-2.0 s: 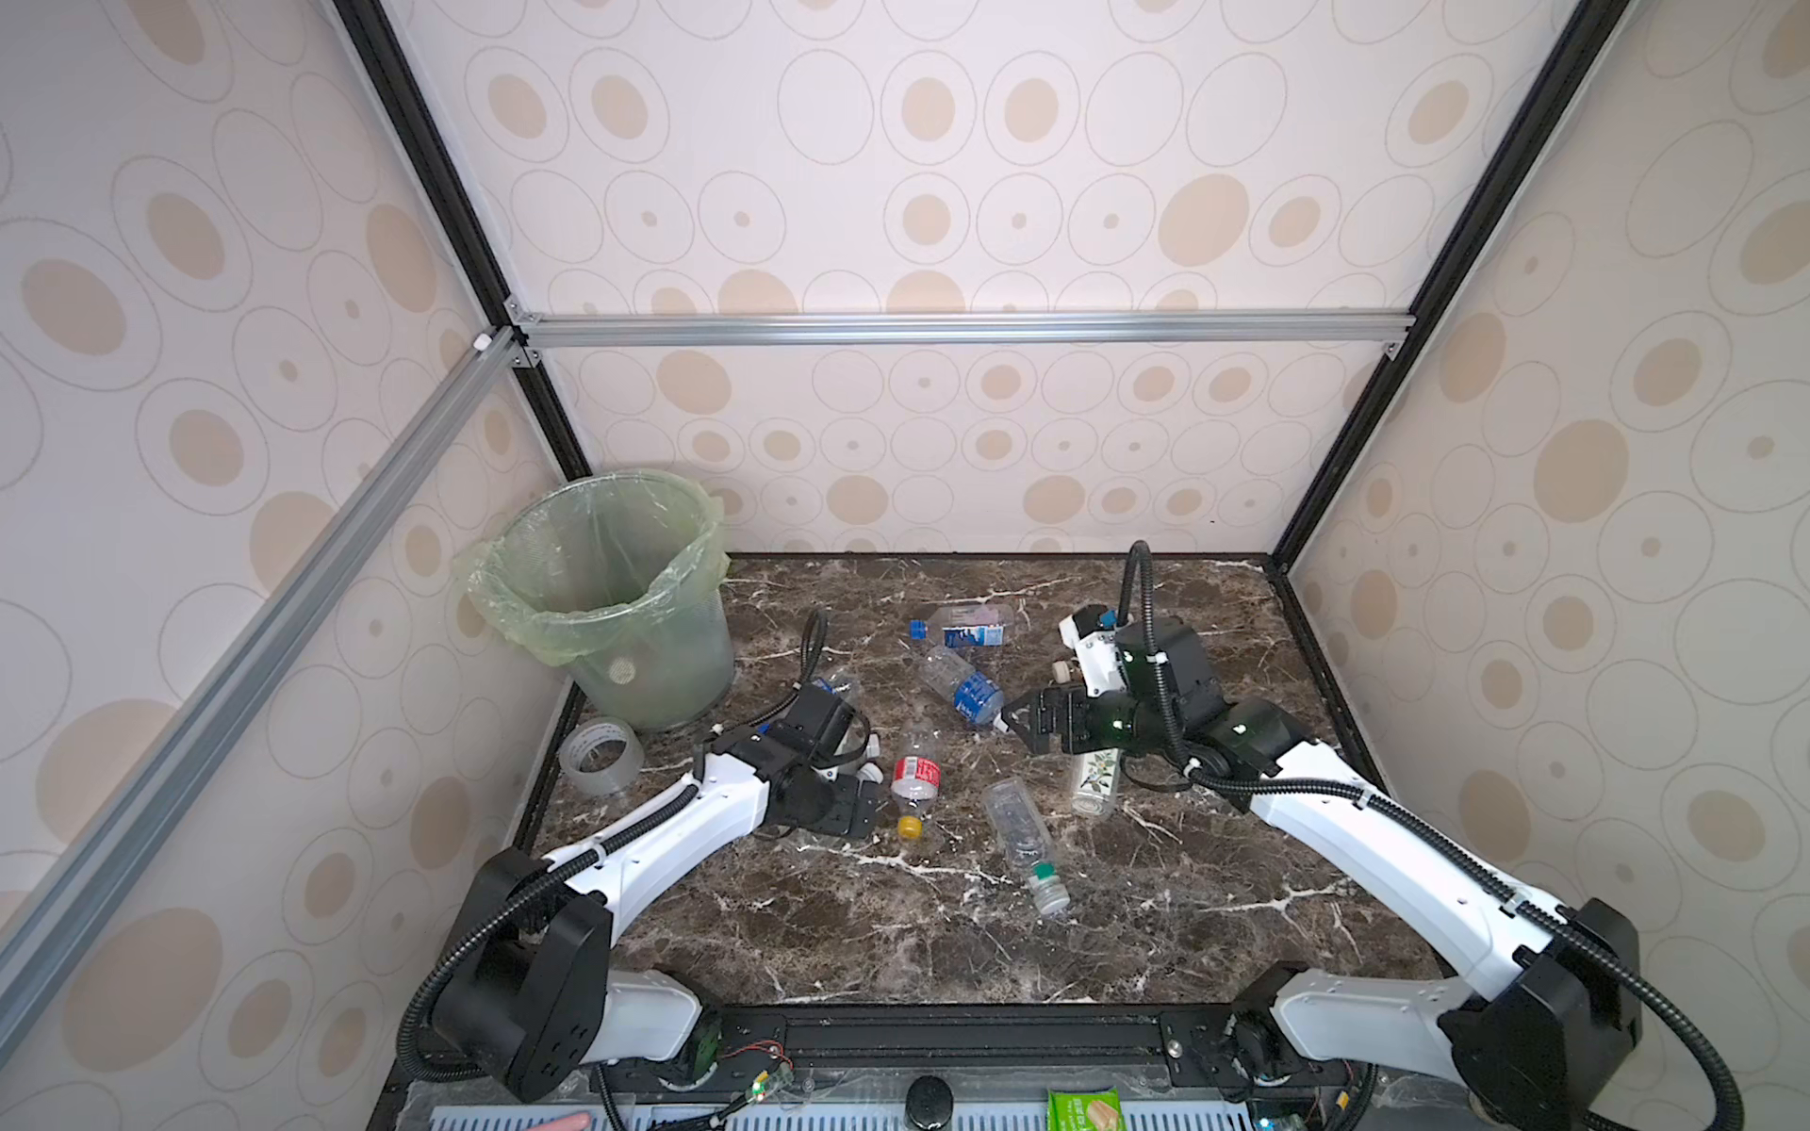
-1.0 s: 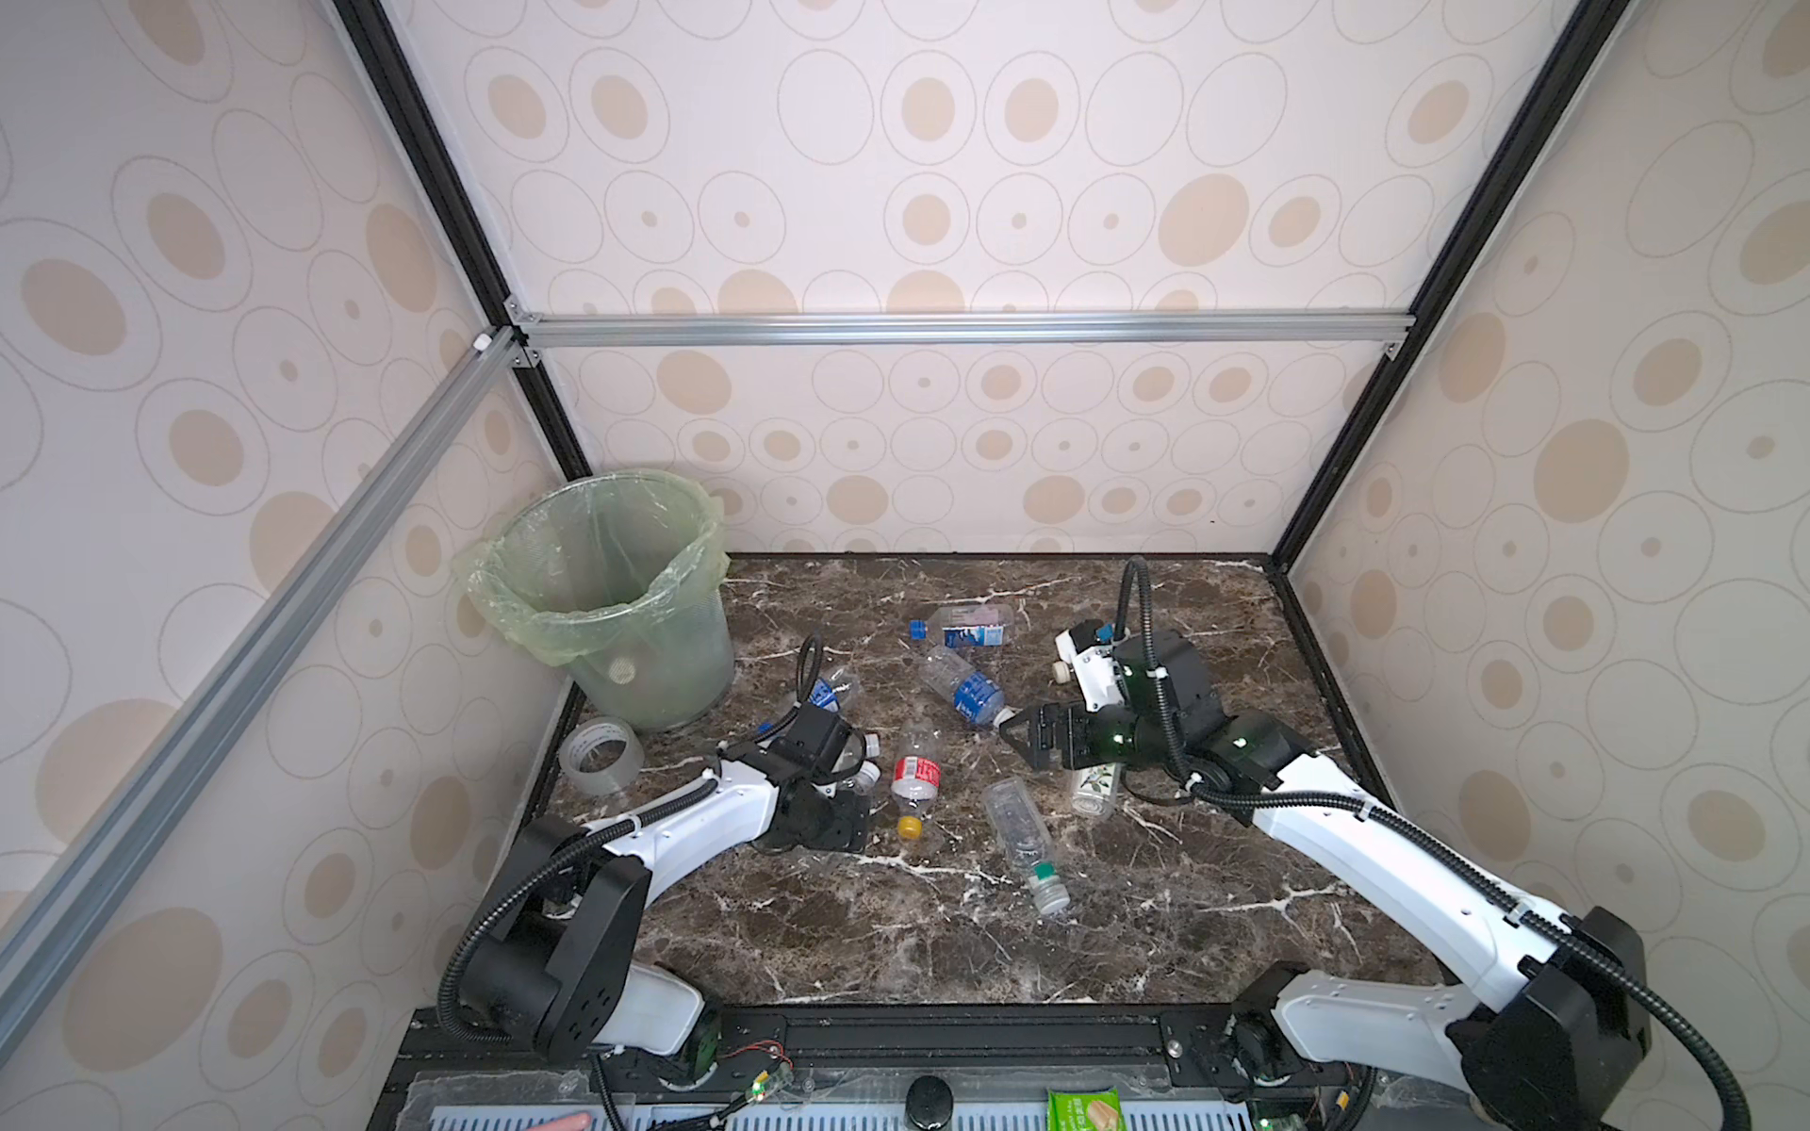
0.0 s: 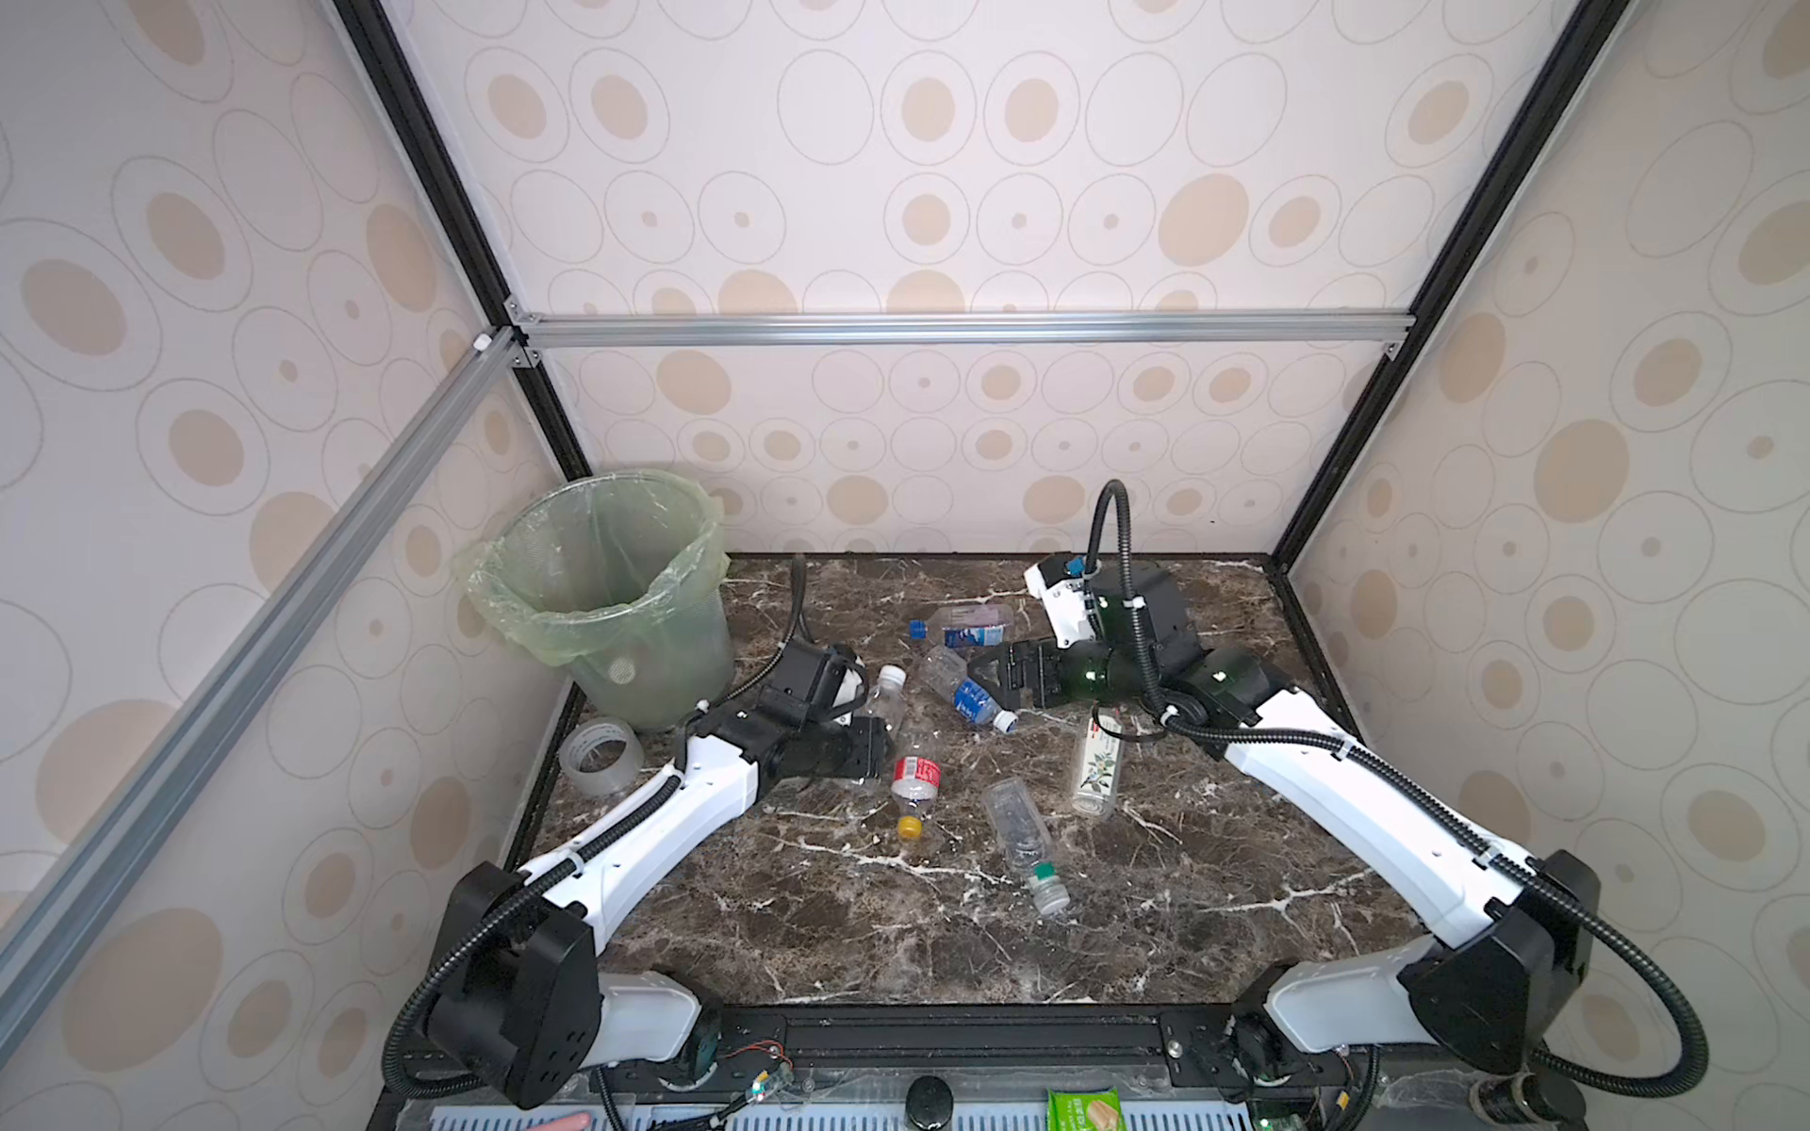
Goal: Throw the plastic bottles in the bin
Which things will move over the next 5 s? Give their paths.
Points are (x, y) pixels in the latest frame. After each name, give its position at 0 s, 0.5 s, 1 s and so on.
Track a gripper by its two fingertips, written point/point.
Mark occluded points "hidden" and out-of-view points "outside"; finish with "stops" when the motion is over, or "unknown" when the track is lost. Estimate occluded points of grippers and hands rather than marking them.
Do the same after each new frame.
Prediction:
clear bottle with white cap: (863, 729) (833, 551) (729, 439) (597, 352) (509, 294) hidden hidden hidden hidden hidden hidden
robot's left gripper: (851, 751)/(892, 751) (828, 578)/(873, 574) (713, 438)/(769, 429) (537, 334)/(615, 316) (496, 428)/(585, 396) (568, 469)/(654, 439) (685, 478)/(767, 459) (791, 564)/(866, 554) (863, 618)/(934, 612) (934, 632)/(1005, 635) (945, 624)/(1016, 629)
robot's right gripper: (968, 669)/(1026, 655) (922, 609)/(978, 585) (844, 511)/(902, 477) (830, 481)/(889, 441) (822, 498)/(880, 460) (818, 530)/(875, 497) (865, 565)/(925, 535) (979, 615)/(1042, 601) (1068, 613)/(1133, 625) (1117, 623)/(1175, 656) (1117, 626)/(1168, 665)

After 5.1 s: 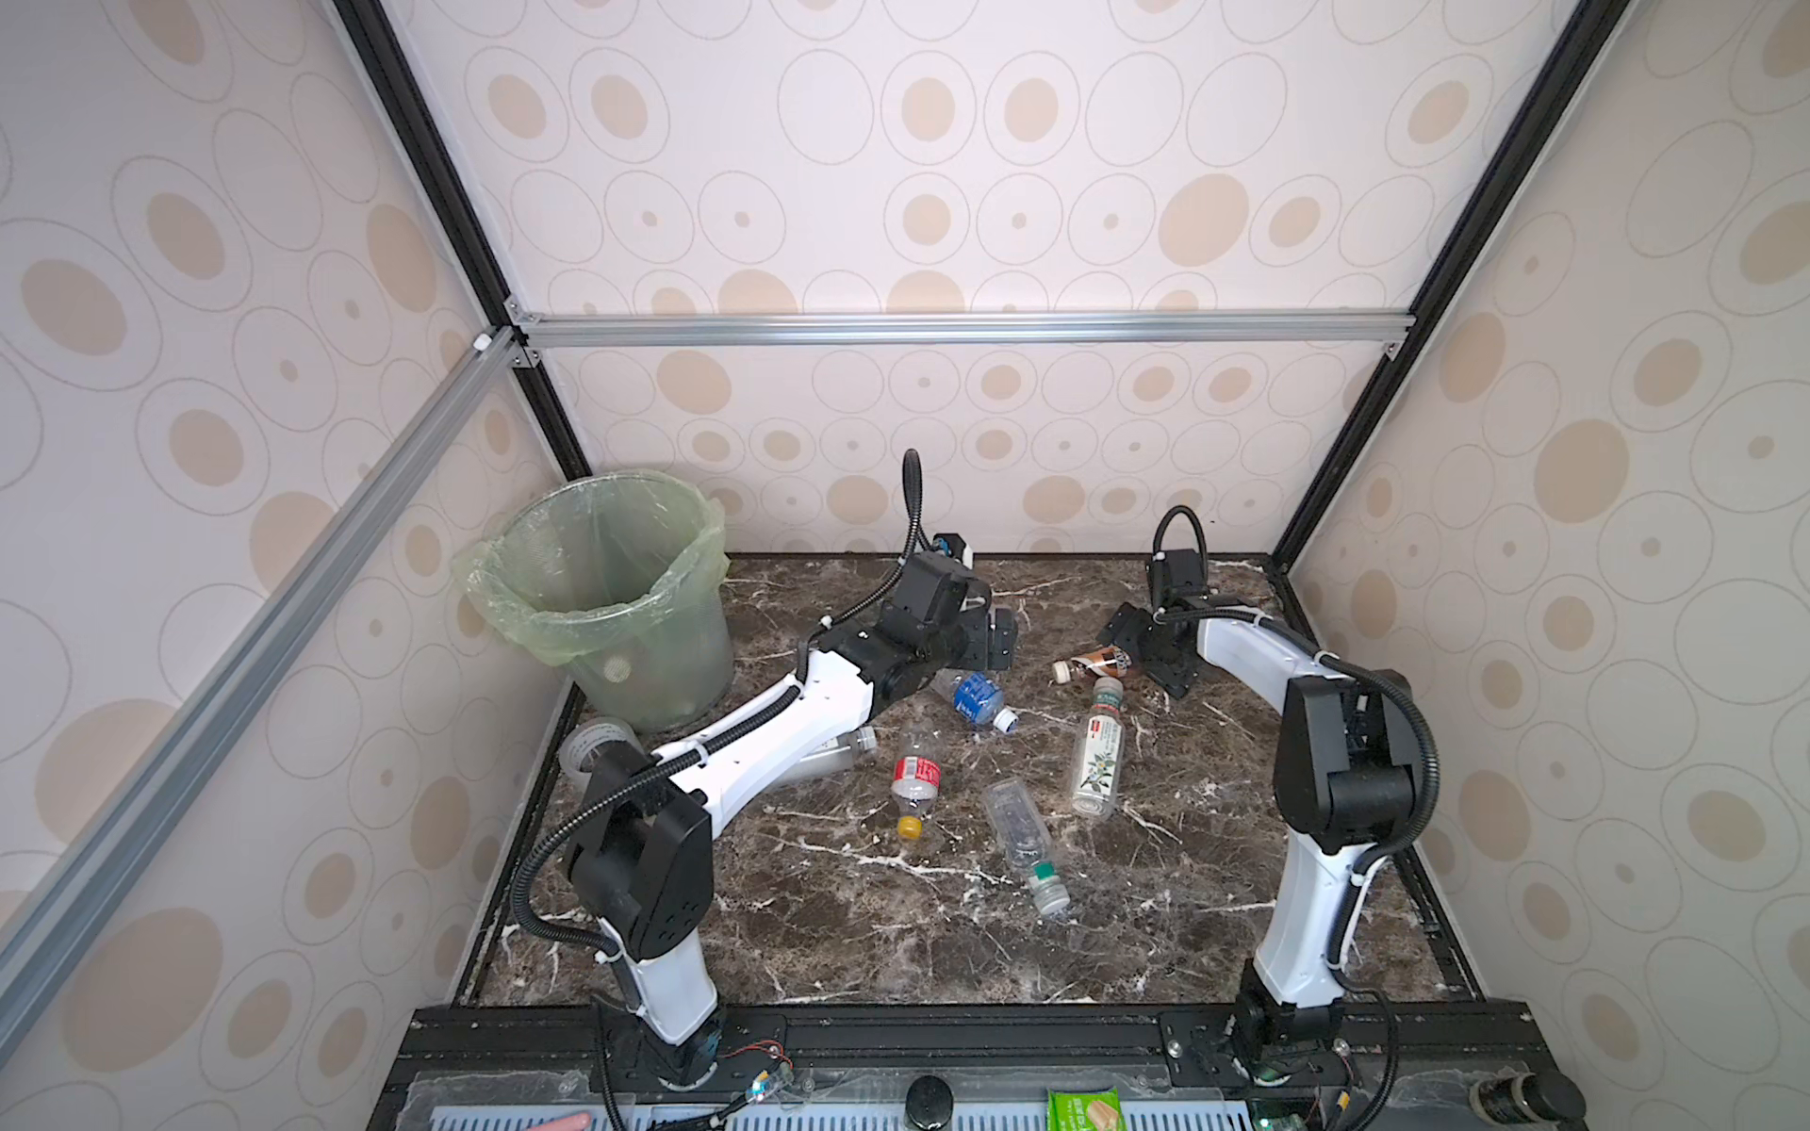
brown coffee bottle: (1103, 664) (1103, 664) (1101, 660) (1099, 655) (1097, 650) (1079, 610) (1048, 583) (1028, 579) (1016, 589) (1004, 598) (894, 508)
robot's left gripper: (945, 624)/(1016, 630) (936, 637)/(1007, 643) (926, 633)/(999, 640) (922, 641)/(994, 649) (917, 639)/(990, 647) (941, 627)/(1012, 634) (977, 626)/(1043, 629) (990, 637)/(1039, 638) (999, 645)/(1024, 645) (985, 653)/(1009, 652) (890, 611)/(916, 607)
robot's right gripper: (1114, 633)/(1163, 673) (1110, 632)/(1155, 673) (1111, 633)/(1144, 668) (1112, 628)/(1134, 657) (1105, 612)/(1124, 639) (1089, 571)/(1110, 595) (1040, 559)/(1064, 578) (1010, 563)/(1035, 580) (995, 566)/(1023, 585) (998, 556)/(1034, 578) (993, 525)/(1045, 547)

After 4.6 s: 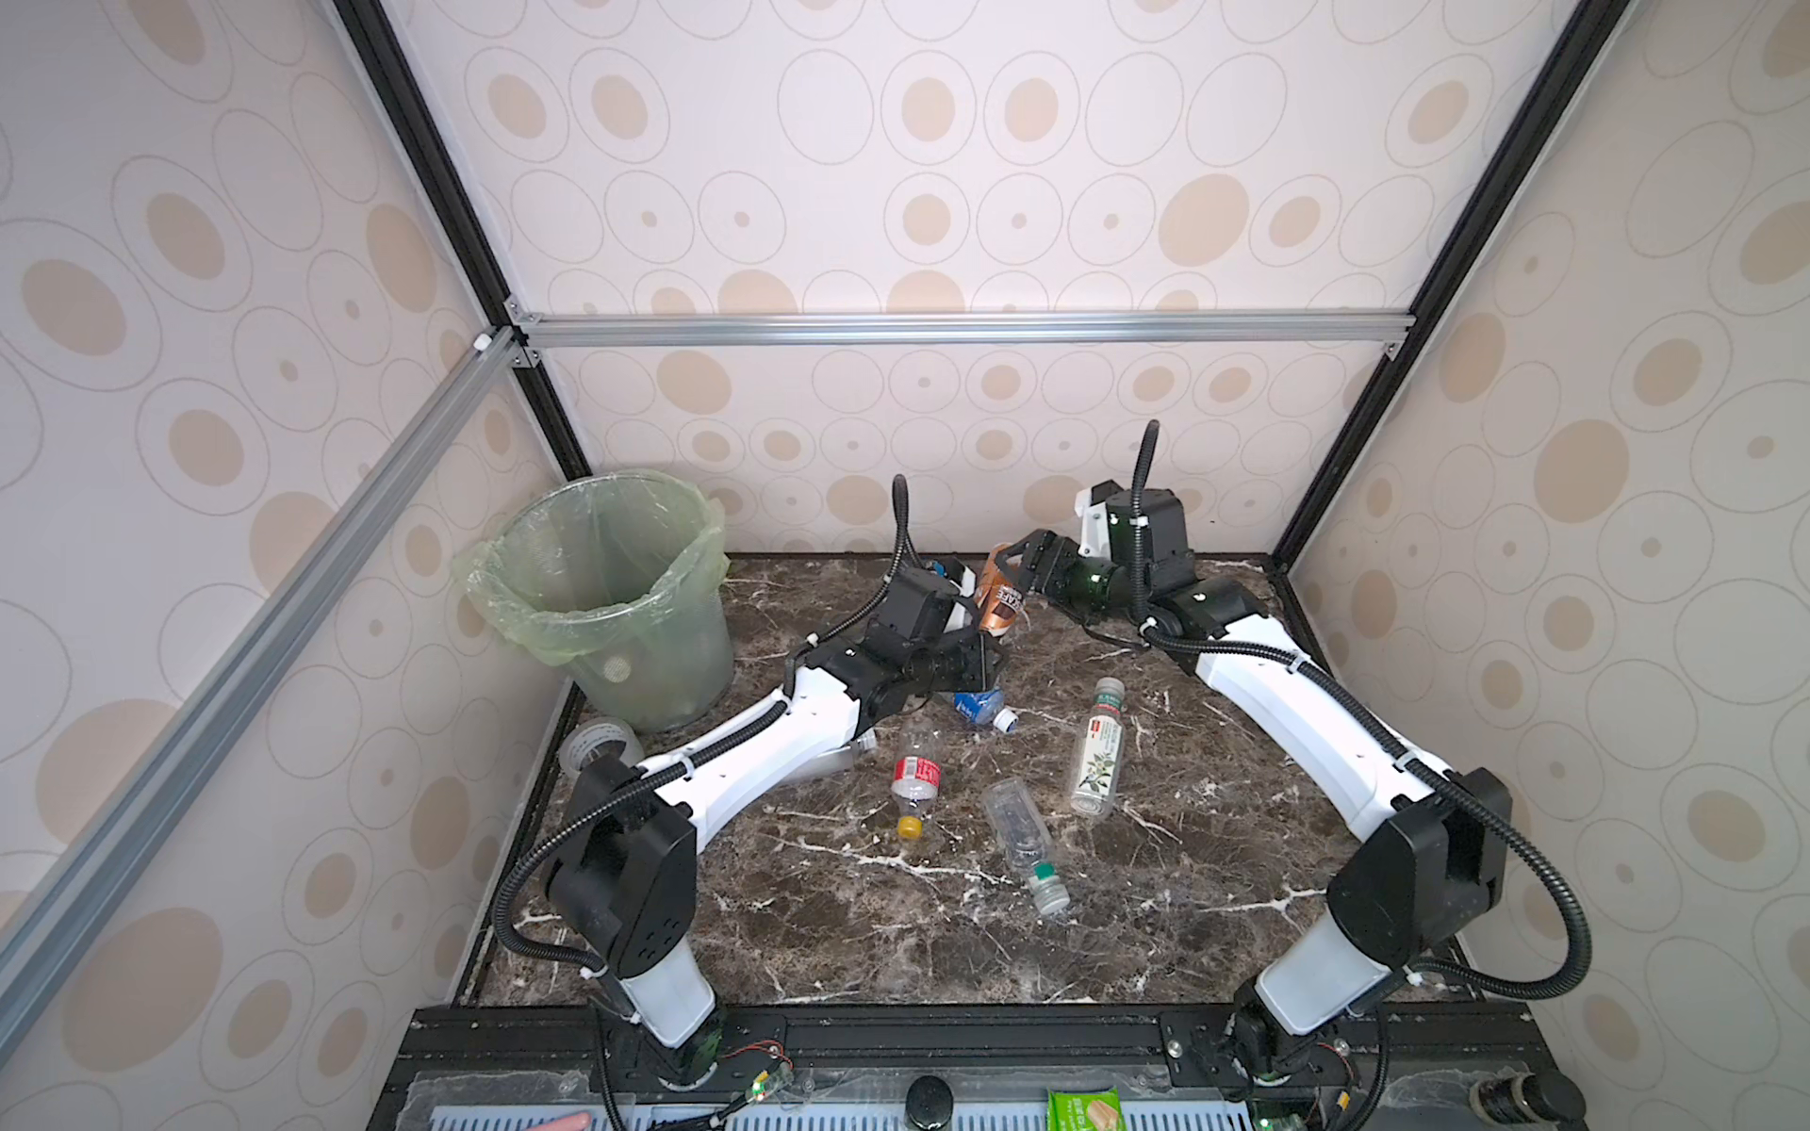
brown coffee bottle: (1001, 599) (867, 486) (733, 372) (611, 277) hidden hidden hidden hidden hidden hidden hidden
robot's left gripper: (979, 655)/(1003, 654) (865, 587)/(890, 582) (719, 432)/(752, 429) (612, 371)/(653, 365) (570, 421)/(609, 412) (589, 474)/(679, 448) (644, 472)/(733, 451) (798, 564)/(877, 560) (839, 667)/(908, 657) (843, 691)/(910, 676) (849, 693)/(915, 677)
robot's right gripper: (999, 555)/(1037, 577) (985, 516)/(1039, 532) (889, 493)/(949, 476) (830, 489)/(893, 448) (825, 512)/(888, 470) (821, 531)/(883, 491) (858, 544)/(919, 517) (959, 556)/(1020, 549) (977, 637)/(1036, 631) (966, 685)/(1013, 680) (961, 696)/(1003, 690)

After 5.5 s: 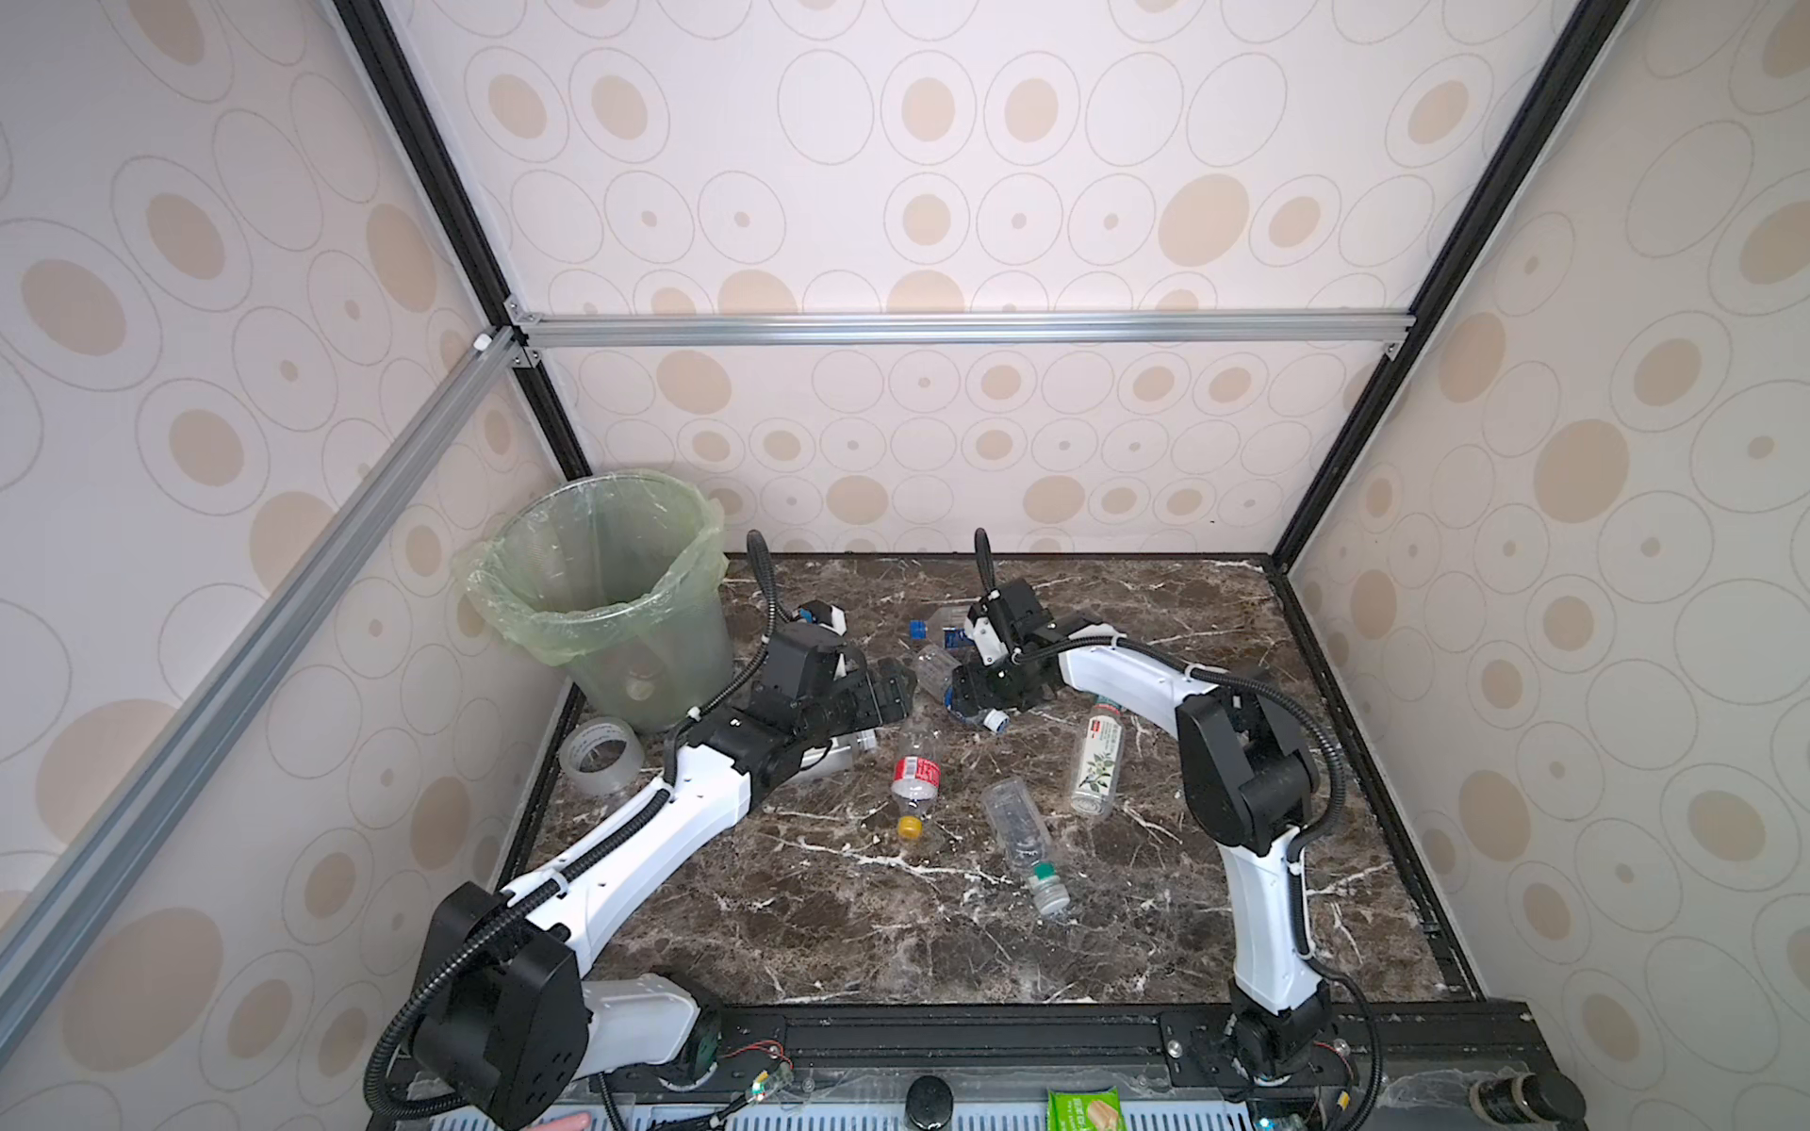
blue-label bottle with white cap: (959, 687) (959, 687) (959, 687) (956, 636) (937, 605) (920, 606) (906, 595) (858, 558) (809, 520) hidden hidden
robot's left gripper: (849, 695)/(914, 679) (850, 697)/(915, 680) (852, 696)/(915, 677) (869, 657)/(929, 635) (875, 608)/(923, 577) (876, 597)/(914, 568) (884, 589)/(907, 570) (855, 596)/(881, 576) (761, 481)/(797, 464) (590, 354)/(640, 336) (498, 302)/(559, 284)
robot's right gripper: (952, 699)/(992, 692) (951, 710)/(992, 703) (955, 713)/(991, 707) (956, 653)/(992, 648) (934, 638)/(969, 631) (911, 649)/(945, 641) (904, 650)/(941, 640) (912, 641)/(961, 624) (889, 584)/(944, 555) (847, 531)/(904, 483) (842, 543)/(901, 499)

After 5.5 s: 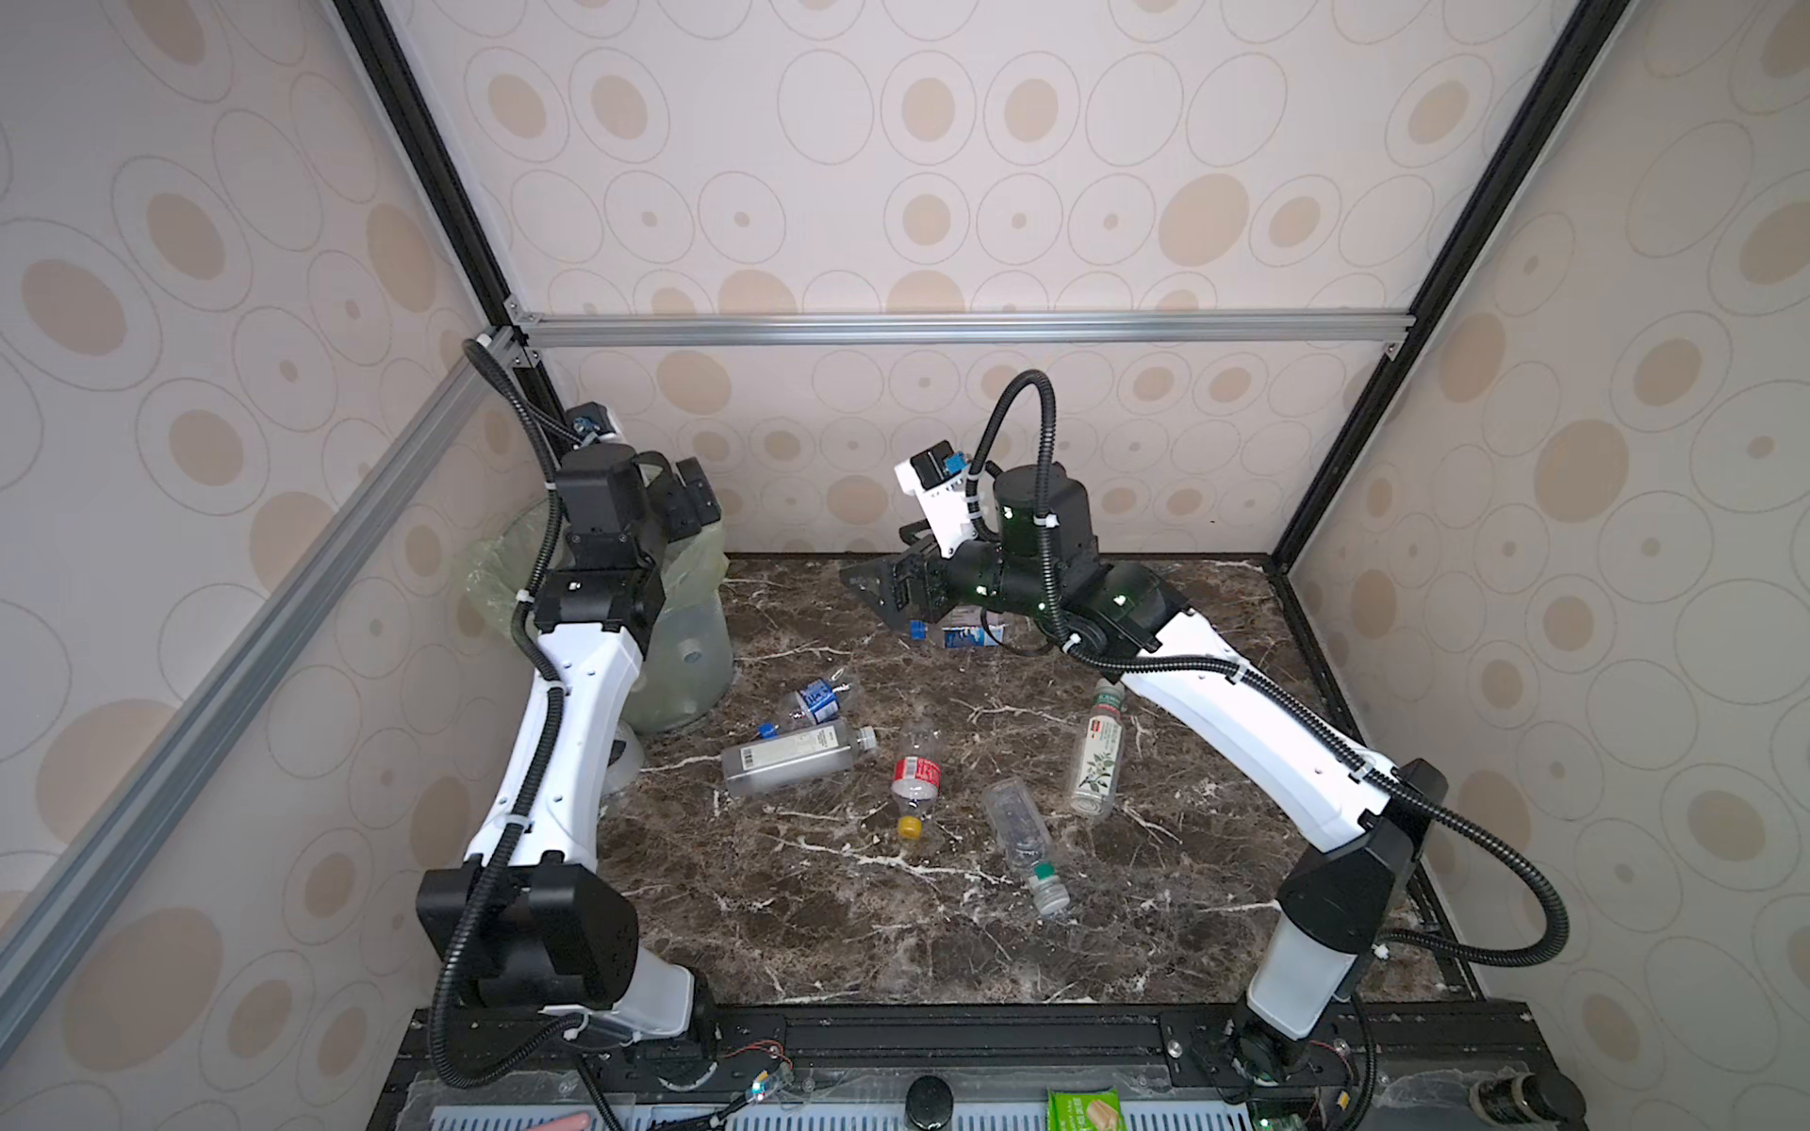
blue-label bottle with blue cap: (812, 704) (812, 704) (812, 704) (812, 704) (812, 704) (812, 706) (815, 701) (833, 655) (898, 556) (967, 537) (971, 535)
robot's left gripper: (608, 494)/(689, 468) (623, 441)/(709, 413) (779, 558)/(855, 551) (793, 659)/(863, 665) (794, 686)/(860, 696) (780, 690)/(843, 697) (792, 694)/(840, 700) (818, 633)/(852, 636) (892, 530)/(926, 526) (960, 520)/(989, 513) (964, 519)/(992, 510)
robot's right gripper: (840, 576)/(896, 534) (848, 594)/(905, 558) (939, 613)/(998, 596) (973, 640)/(1032, 629) (975, 663)/(1033, 650) (973, 665)/(1030, 652) (974, 672)/(1031, 660) (991, 660)/(1048, 658) (991, 635)/(1043, 638) (975, 603)/(1014, 602) (969, 593)/(986, 592)

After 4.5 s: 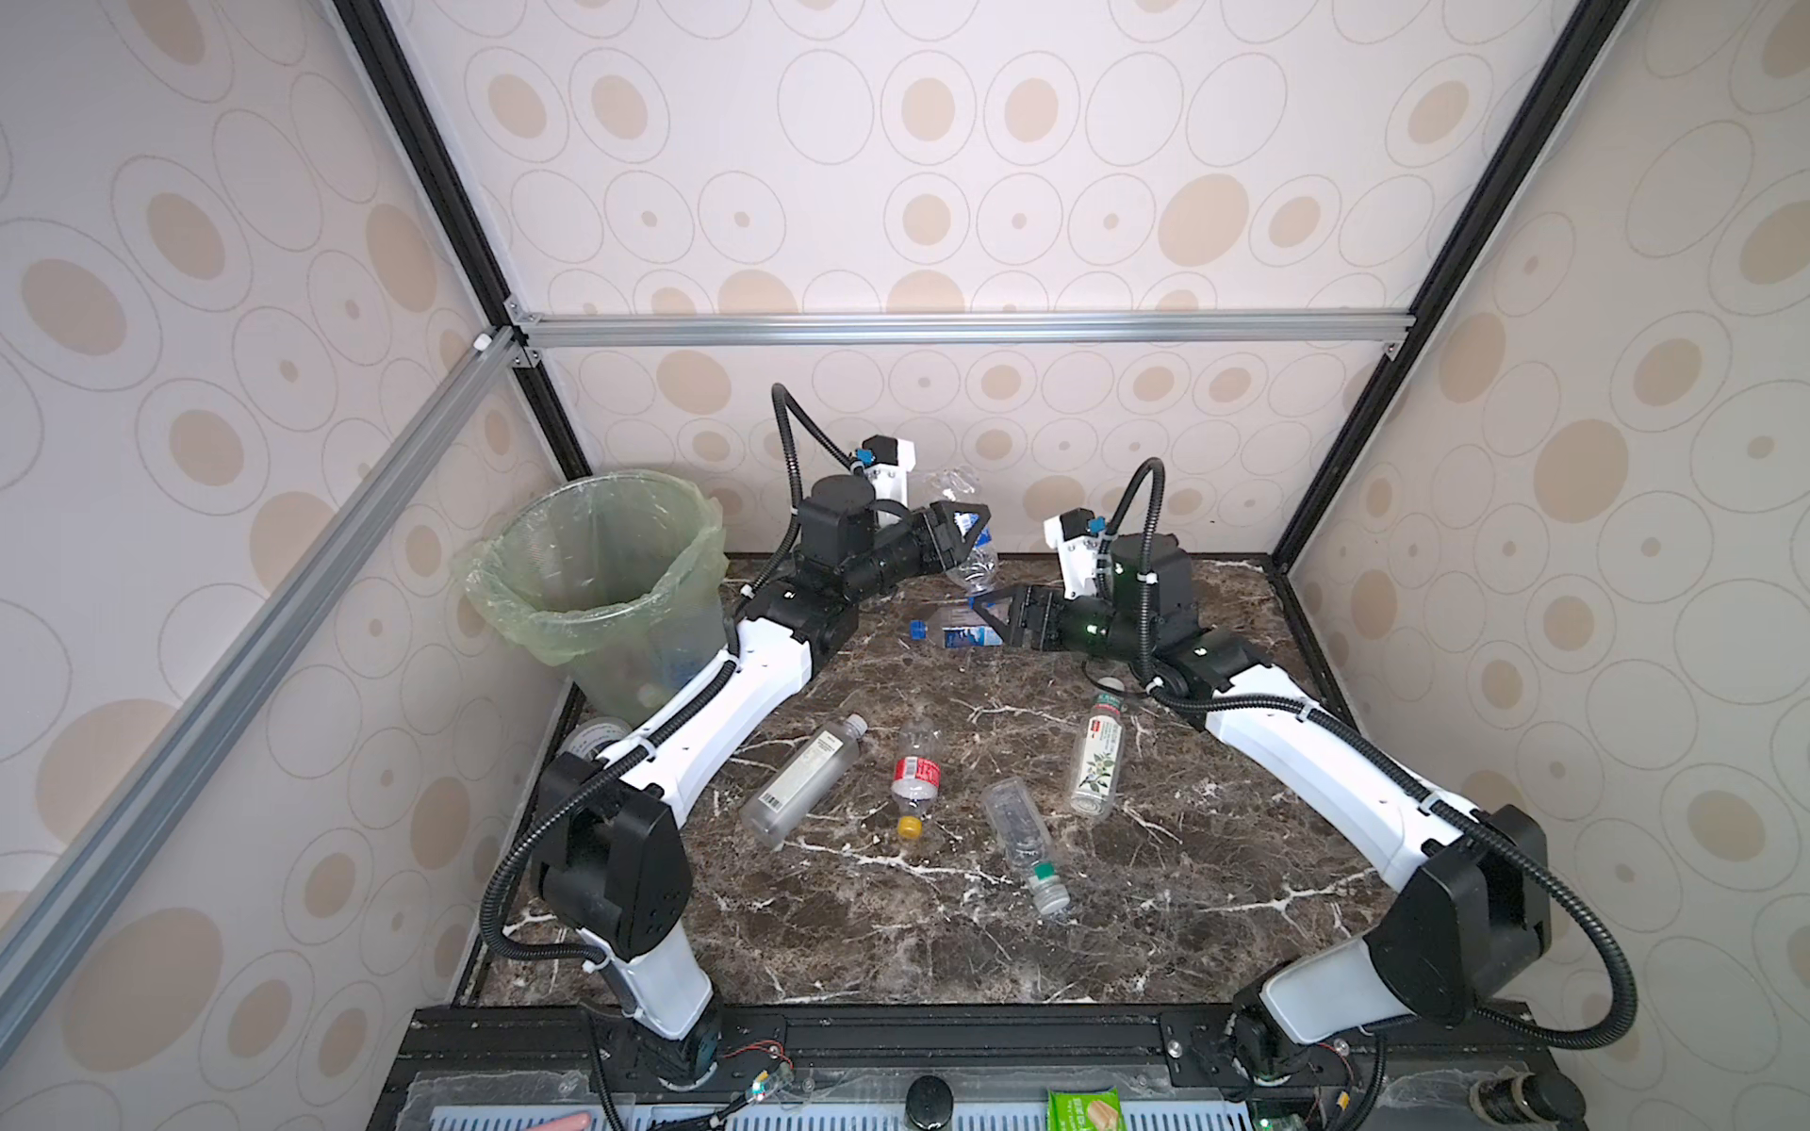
blue-label bottle with blue cap: (967, 537) (971, 535) (976, 534) (977, 534) (969, 549) (957, 574) (955, 580) (957, 581) (956, 575) (952, 568) (948, 561)
robot's left gripper: (960, 520)/(989, 513) (964, 519)/(992, 510) (952, 527)/(999, 509) (955, 557)/(998, 530) (963, 559)/(997, 530) (912, 527)/(951, 499) (919, 555)/(959, 535) (920, 565)/(956, 547) (924, 561)/(951, 545) (920, 556)/(943, 537) (920, 544)/(943, 523)

